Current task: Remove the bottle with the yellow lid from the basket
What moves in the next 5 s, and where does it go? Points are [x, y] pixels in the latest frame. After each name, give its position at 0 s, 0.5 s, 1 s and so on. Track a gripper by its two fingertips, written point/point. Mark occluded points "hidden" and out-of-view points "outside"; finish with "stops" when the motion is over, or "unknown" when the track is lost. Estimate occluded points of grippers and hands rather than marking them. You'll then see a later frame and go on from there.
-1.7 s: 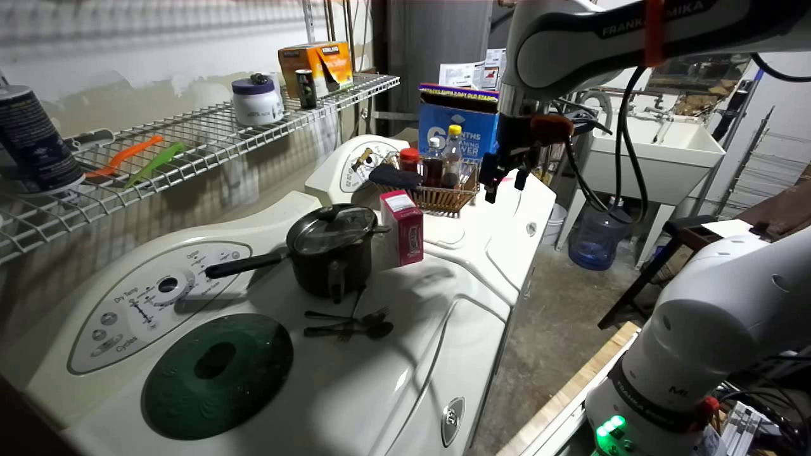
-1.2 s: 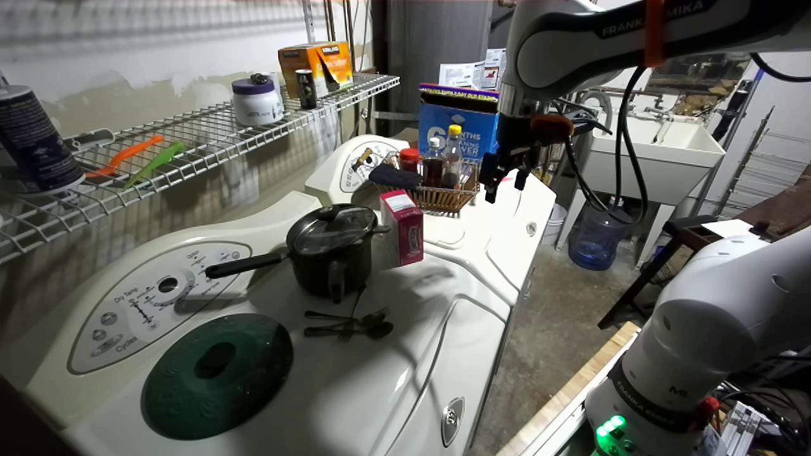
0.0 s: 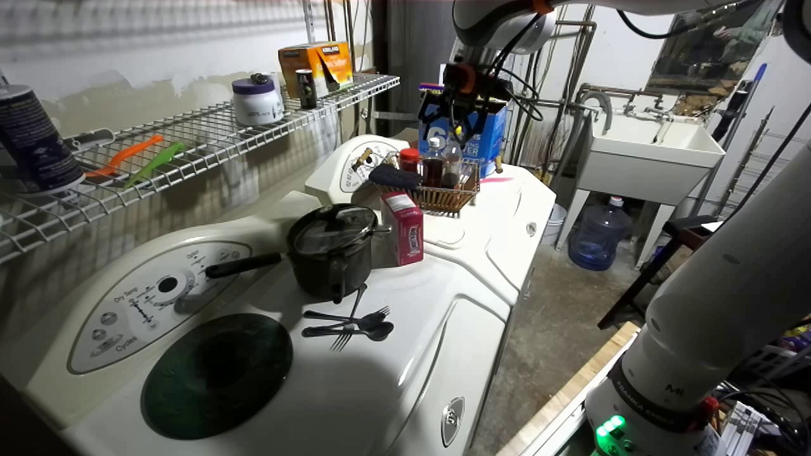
clear bottle with yellow lid: [450, 166] [450, 166] [450, 166] [450, 166] [450, 166] [450, 166] [450, 166] [448, 165] [443, 158] [435, 123] [426, 90]
gripper: [461, 148]/[427, 140] [462, 132]/[431, 123] [460, 129]/[431, 121] [457, 125]/[433, 120] [458, 127]/[437, 123] [470, 128]/[444, 125] [468, 132]/[441, 130] [460, 134]/[446, 133] [458, 128]/[446, 126] [460, 95]/[448, 91] [453, 53]/[442, 45]

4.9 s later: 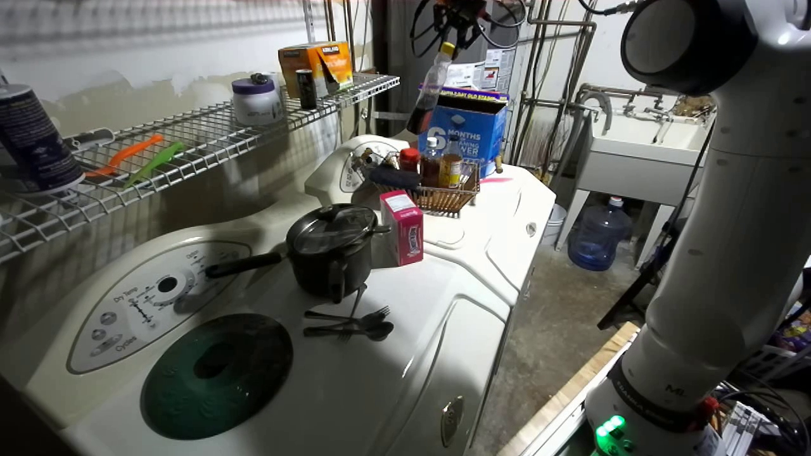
clear bottle with yellow lid: [428, 94] [423, 86] [423, 100] [425, 104] [432, 111] [430, 119] [430, 126] [430, 135] [432, 143] stops
gripper: [454, 57]/[443, 50] [451, 50]/[440, 43] [445, 67]/[436, 60] [447, 71]/[442, 64] [452, 78]/[450, 71] [445, 86]/[447, 79] [441, 96]/[446, 88] [437, 107]/[442, 100] [437, 117]/[442, 109] [437, 112]/[448, 94] [451, 98]/[456, 77]

